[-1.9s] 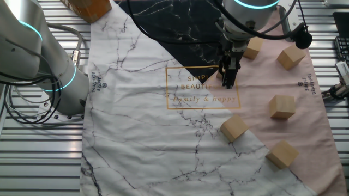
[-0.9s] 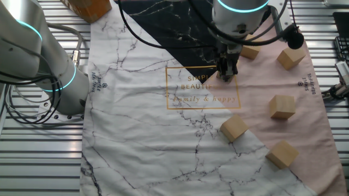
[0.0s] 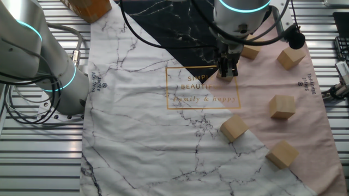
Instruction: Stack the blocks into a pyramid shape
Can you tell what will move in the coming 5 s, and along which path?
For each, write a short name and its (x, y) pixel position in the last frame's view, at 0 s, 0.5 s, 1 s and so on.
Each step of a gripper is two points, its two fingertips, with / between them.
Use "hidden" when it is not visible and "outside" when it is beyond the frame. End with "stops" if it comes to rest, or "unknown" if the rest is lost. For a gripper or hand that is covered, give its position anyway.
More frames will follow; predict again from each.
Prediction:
gripper: (223, 72)/(223, 72) (222, 72)/(222, 72) (222, 72)/(222, 72) (222, 72)/(222, 72) (222, 72)/(222, 72) (222, 72)/(222, 72) (222, 72)/(222, 72) (237, 86)/(237, 86) (255, 103)/(255, 103) (264, 120)/(264, 120) (270, 127)/(270, 127)

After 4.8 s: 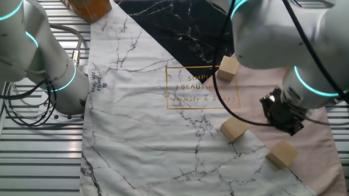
gripper: (270, 124)/(270, 124) (273, 136)/(273, 136) (280, 135)/(280, 135) (279, 135)/(279, 135) (279, 135)/(279, 135) (279, 135)/(279, 135) (279, 135)/(279, 135) (280, 135)/(280, 135) (279, 135)/(279, 135) (280, 138)/(280, 138) (285, 141)/(285, 141)

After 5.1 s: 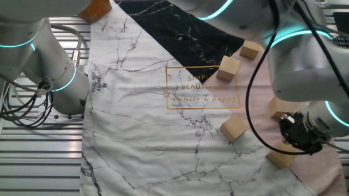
gripper: (286, 142)/(286, 142) (285, 148)/(285, 148) (288, 151)/(288, 151) (288, 151)/(288, 151) (287, 150)/(289, 152) (283, 146)/(294, 156) (279, 141)/(303, 163) (278, 140)/(304, 164) (277, 142)/(303, 166) (276, 142)/(301, 166) (274, 142)/(298, 165)

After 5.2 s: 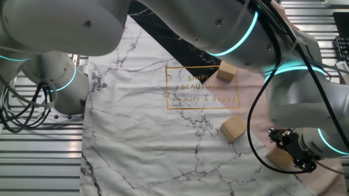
wooden cube block: (282, 155) (282, 155) (283, 155) (283, 155) (284, 154) (287, 150) (289, 142) (290, 136) (291, 131) (291, 129) (289, 127)
gripper: (272, 142)/(297, 165) (275, 145)/(294, 164) (275, 146)/(291, 163) (277, 147)/(291, 161) (277, 145)/(292, 159) (279, 143)/(294, 155) (280, 136)/(297, 146) (280, 133)/(298, 140) (280, 128)/(299, 133) (280, 126)/(298, 130) (279, 125)/(297, 129)

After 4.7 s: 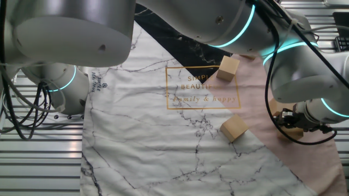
wooden cube block: (291, 128) (289, 127) (288, 125) (287, 124) (286, 124) (285, 123) stops
gripper: (280, 126)/(298, 129) (279, 124)/(297, 128) (277, 123)/(295, 126) (277, 122)/(295, 126) (276, 122)/(293, 126) (275, 121)/(293, 124) stops

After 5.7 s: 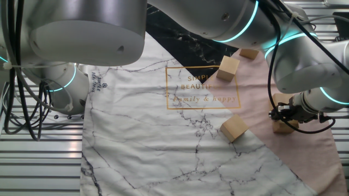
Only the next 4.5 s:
gripper: (275, 120)/(292, 122) (273, 119)/(296, 121) (273, 119)/(296, 122) (273, 119)/(296, 122) (273, 119)/(296, 122) (272, 119)/(296, 121) (270, 118)/(299, 121) (272, 116)/(302, 120) (275, 115)/(300, 118) (274, 113)/(299, 117)

